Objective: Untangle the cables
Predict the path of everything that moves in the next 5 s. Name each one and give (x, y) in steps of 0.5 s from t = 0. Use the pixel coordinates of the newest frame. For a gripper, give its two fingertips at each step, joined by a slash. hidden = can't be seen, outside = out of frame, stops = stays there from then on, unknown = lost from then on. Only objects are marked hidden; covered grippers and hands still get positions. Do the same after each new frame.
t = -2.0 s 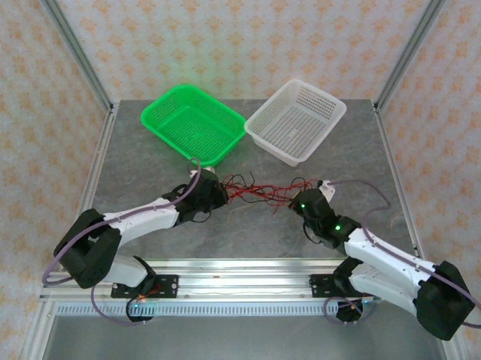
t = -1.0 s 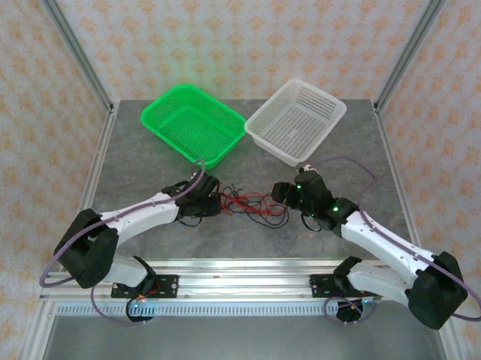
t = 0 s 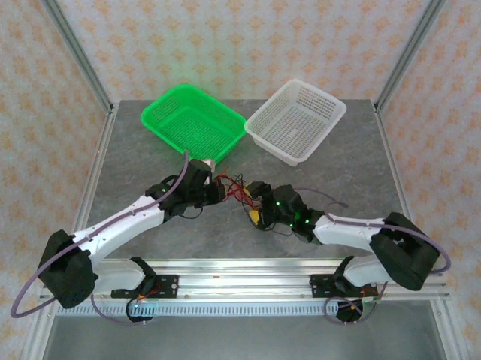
red cable: (239, 191) (240, 186) (242, 182) (248, 187) (253, 196) (258, 202) (260, 200) (262, 198) (262, 197) (257, 191) (248, 194)
red cable: (240, 191) (240, 187) (241, 184) (247, 191) (254, 200) (260, 207) (263, 204) (265, 202) (265, 201) (258, 193) (251, 197)
red cable: (242, 193) (242, 189) (242, 185) (249, 192) (256, 202) (262, 209) (265, 206) (267, 204) (267, 203) (261, 195) (253, 199)
black cable: (248, 201) (247, 199) (247, 198) (253, 202) (260, 209) (265, 214) (261, 217) (260, 218) (260, 216) (260, 206) (259, 202)
robot's left gripper: (223, 191)/(223, 191) (224, 188)/(225, 188) (223, 191)/(223, 191) (231, 207)/(231, 207) (233, 220)/(234, 220) (214, 202)/(234, 200) (207, 217)/(224, 214) (222, 216)/(236, 211) (234, 215)/(234, 214) (229, 197)/(229, 197) (224, 201)/(224, 201)
robot's right gripper: (245, 190)/(250, 211) (243, 187)/(245, 202) (256, 177)/(256, 178) (283, 170)/(283, 170) (282, 179)/(297, 185) (271, 187)/(289, 191) (256, 197)/(274, 200) (256, 218)/(269, 220) (262, 218)/(267, 219) (274, 197)/(274, 197) (278, 185)/(289, 183)

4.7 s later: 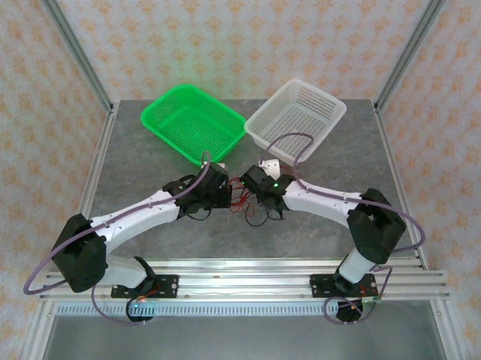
red cable: (253, 187) (245, 199) (242, 199) (243, 198) (247, 194) (245, 192) (241, 193) (242, 197) (242, 197) (244, 198) (238, 199)
red cable: (255, 189) (248, 202) (245, 203) (246, 201) (251, 196) (250, 192) (246, 191) (248, 193) (248, 193) (251, 196) (247, 201)
red cable: (257, 191) (250, 204) (247, 204) (248, 202) (253, 197) (252, 194) (250, 195) (253, 197) (253, 197) (258, 200) (253, 204)
robot's left gripper: (227, 195)/(227, 195) (217, 212)/(217, 212) (202, 213)/(215, 212) (209, 196)/(213, 195) (226, 214)/(226, 214) (218, 213)/(218, 213) (193, 213)/(193, 213) (190, 205)/(197, 204) (223, 215)/(226, 215) (223, 224)/(225, 224) (201, 205)/(203, 205)
robot's right gripper: (275, 188)/(275, 188) (275, 191)/(291, 188) (274, 193)/(293, 194) (256, 191)/(264, 191) (246, 205)/(247, 205) (260, 199)/(260, 199) (301, 201)/(301, 201) (297, 193)/(305, 195) (270, 181)/(285, 184) (261, 178)/(273, 178) (275, 189)/(282, 189)

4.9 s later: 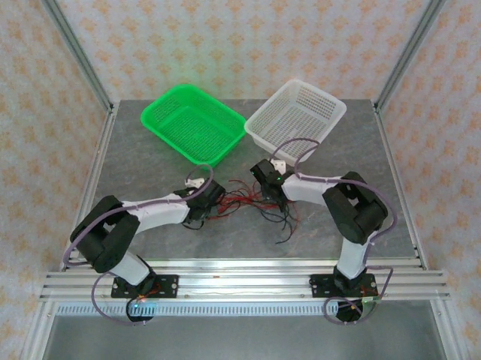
red cable: (239, 199) (234, 199) (234, 199) (234, 199) (234, 199) (236, 192) (239, 175) (243, 163) stops
red cable: (247, 201) (243, 201) (243, 202) (244, 202) (245, 202) (247, 199) (251, 189) (255, 182) stops
red cable: (254, 204) (250, 204) (250, 205) (251, 205) (251, 205) (254, 202) (260, 195) (264, 190) stops
black cable: (260, 208) (256, 209) (256, 209) (256, 209) (256, 209) (255, 205) (255, 197) (255, 191) stops
robot's left gripper: (204, 208)/(206, 208) (199, 189)/(207, 187) (190, 178)/(200, 176) (188, 185)/(199, 183) (188, 185)/(198, 183) (188, 190)/(198, 188) (200, 191)/(208, 190) (216, 172)/(225, 172) (246, 183)/(260, 189) (243, 166)/(261, 169) (248, 153)/(266, 157)
robot's right gripper: (273, 188)/(281, 188) (277, 187)/(285, 187) (253, 180)/(263, 176) (249, 191)/(256, 185) (248, 188)/(250, 185) (244, 163)/(244, 163) (243, 132)/(244, 132) (249, 125)/(249, 125) (247, 129)/(247, 129) stops

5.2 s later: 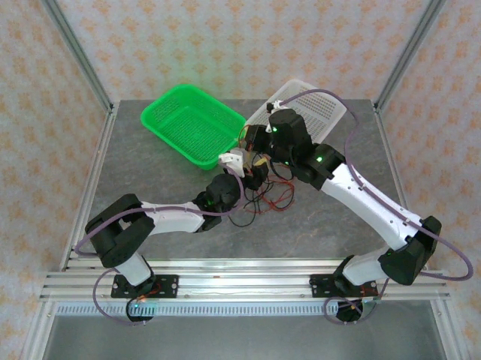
red cable: (244, 164) (244, 164) (244, 165) (244, 166) (245, 162) (245, 150) (252, 131) (273, 115) (296, 100) (356, 76) (334, 73)
red cable: (256, 182) (256, 182) (256, 182) (255, 181) (253, 180) (248, 180) (244, 184) (241, 187) (238, 191) (238, 189) (241, 188)
red cable: (265, 190) (265, 190) (265, 190) (265, 189) (262, 188) (256, 190) (253, 197) (252, 203) (250, 210) (248, 209) (247, 207)
black cable: (255, 191) (255, 191) (255, 191) (253, 190) (248, 189) (240, 191) (236, 194) stops
robot's left gripper: (249, 155)/(264, 158) (249, 167)/(263, 171) (243, 162)/(267, 169) (238, 153)/(261, 155) (244, 146)/(244, 146) (245, 157)/(245, 157) (240, 172)/(240, 172) (233, 185)/(233, 185) (225, 194)/(225, 194) (223, 193)/(223, 193) (228, 174)/(244, 175)
robot's right gripper: (248, 131)/(249, 131) (248, 132)/(249, 132) (248, 134)/(248, 134) (247, 137)/(247, 137) (250, 135)/(250, 135) (268, 99)/(268, 99) (283, 60)/(283, 60) (312, 38)/(312, 38) (361, 15)/(362, 15) outside outside

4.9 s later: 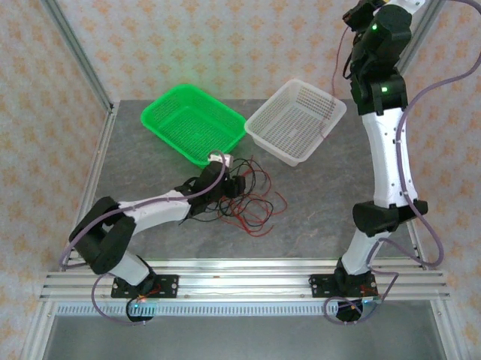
red cable: (336, 75) (325, 66) (288, 120) (292, 132) stops
red cable: (241, 187) (240, 189) (240, 189) (240, 189) (240, 189) (240, 189) (240, 189) (242, 187) (243, 181) (236, 157) (242, 118)
robot's left gripper: (228, 178)/(242, 179) (216, 163)/(234, 165) (200, 164)/(218, 165) (194, 170)/(220, 170) (200, 191)/(217, 188) (215, 230)/(227, 225) (230, 225)/(238, 220) (241, 212)/(241, 212) (244, 181)/(244, 181) (236, 137)/(236, 137) (235, 73)/(235, 73)
robot's right gripper: outside outside (309, 78)/(309, 78) (293, 113)/(295, 114) (296, 107)/(309, 110) (306, 121)/(321, 124) (305, 137)/(320, 141) (300, 160)/(313, 164) (256, 185)/(265, 187) (243, 185)/(252, 188) (259, 196)/(269, 199)

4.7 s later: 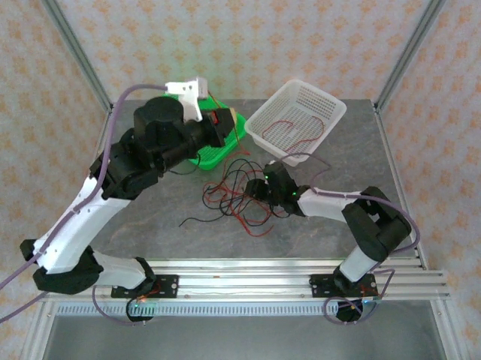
red cable: (232, 143) (248, 101) (265, 83) (273, 99) (280, 115) (286, 128) stops
robot's left gripper: (232, 111)/(232, 111) (240, 60)/(240, 60) (268, 37)/(268, 37) (287, 74)/(287, 74) (282, 122)/(283, 122) (277, 119)/(297, 126) (265, 84)/(292, 94) (241, 95)/(270, 104) (210, 128)/(238, 133) (186, 147)/(213, 148) (180, 163)/(203, 162)
robot's right gripper: (248, 188)/(257, 191) (263, 194)/(273, 197) (271, 193)/(281, 197) (274, 198)/(285, 202) (275, 200)/(286, 204) (275, 199)/(285, 203) (265, 202)/(276, 205) (252, 190)/(261, 191) (242, 179)/(250, 179) (245, 180)/(252, 180) (246, 176)/(246, 176)

